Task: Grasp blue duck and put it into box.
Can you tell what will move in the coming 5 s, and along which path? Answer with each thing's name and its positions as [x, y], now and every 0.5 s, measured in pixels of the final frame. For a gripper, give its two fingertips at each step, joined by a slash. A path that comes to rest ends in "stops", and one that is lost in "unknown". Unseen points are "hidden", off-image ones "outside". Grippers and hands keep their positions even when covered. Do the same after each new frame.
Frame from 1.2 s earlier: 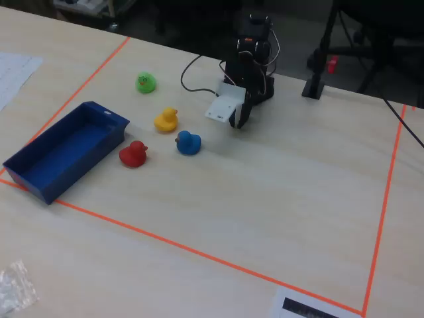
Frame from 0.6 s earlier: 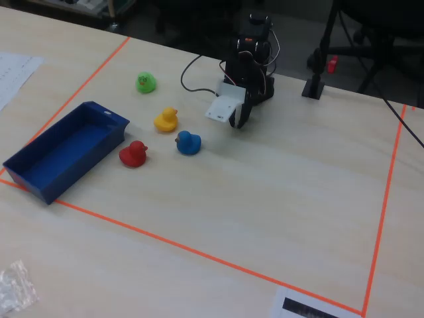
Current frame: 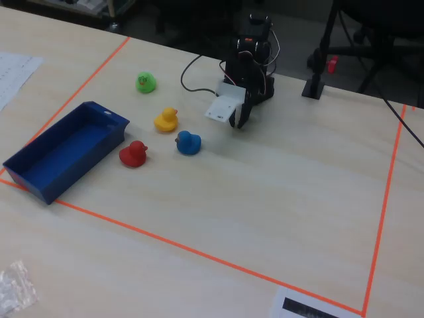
blue rubber duck: [188, 143] [188, 143] [188, 143] [188, 143] [182, 140] [153, 122] [125, 105] [93, 99] [65, 134] [50, 160] [42, 173]
black robot gripper: [233, 127]/[238, 129] [233, 127]/[238, 129] [227, 122]/[233, 124] [201, 121]/[214, 128] [166, 121]/[188, 134] [140, 107]/[157, 119] [113, 94]/[125, 103] [84, 91]/[90, 99] [66, 120]/[70, 129] [122, 120]/[126, 126] [203, 125]/[207, 127]

